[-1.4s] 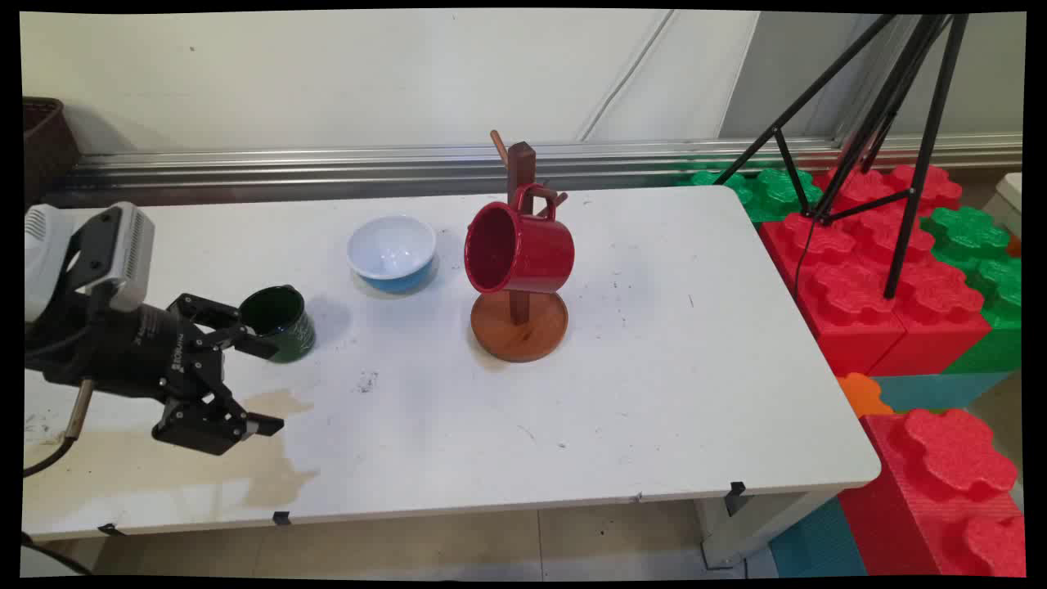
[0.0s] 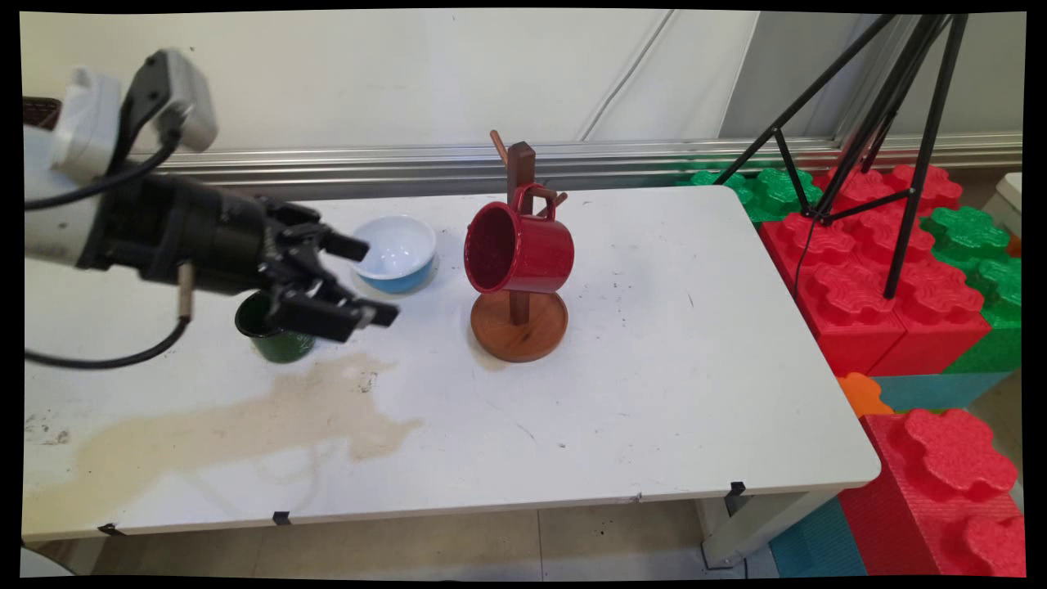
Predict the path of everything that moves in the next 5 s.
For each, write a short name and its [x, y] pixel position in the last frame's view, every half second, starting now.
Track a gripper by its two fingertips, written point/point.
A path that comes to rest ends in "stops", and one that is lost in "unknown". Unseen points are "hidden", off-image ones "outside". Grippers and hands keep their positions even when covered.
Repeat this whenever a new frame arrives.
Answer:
red mug: [520, 244] [520, 244] [520, 244] [520, 244] [521, 244] [521, 243] [515, 239] [509, 239] [517, 229] [537, 227] [532, 251]
black robot gripper: [396, 316]/[366, 250] [456, 296]/[420, 241] [515, 276]/[474, 232] [553, 281]/[508, 248] [567, 286]/[525, 254] [557, 280]/[529, 257] [540, 267]/[531, 259] [535, 268]/[527, 260] [542, 260]/[533, 252] [561, 262]/[553, 254] [551, 290]/[544, 281]

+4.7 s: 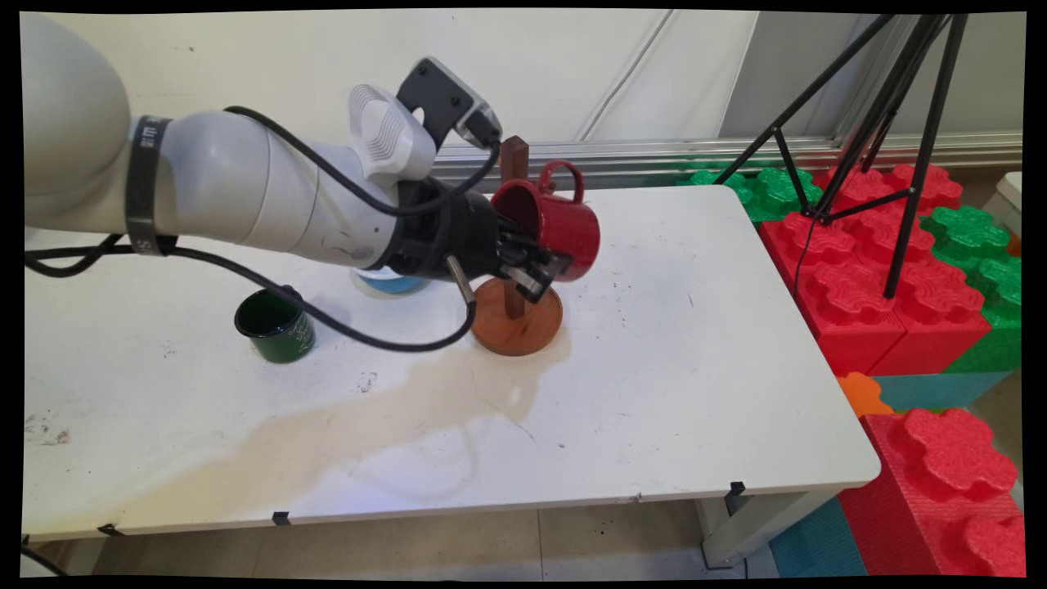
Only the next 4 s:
red mug: [545, 227] [525, 263] [463, 267] [406, 269] [381, 287] [376, 303] [376, 314] [376, 321] [376, 324]
black robot gripper: [568, 263]/[560, 255] [542, 304]/[536, 295] [476, 310]/[472, 301] [414, 309]/[412, 301] [382, 323]/[382, 315] [372, 337]/[373, 328] [368, 347]/[370, 339] [368, 354]/[370, 344] [368, 357]/[370, 347]

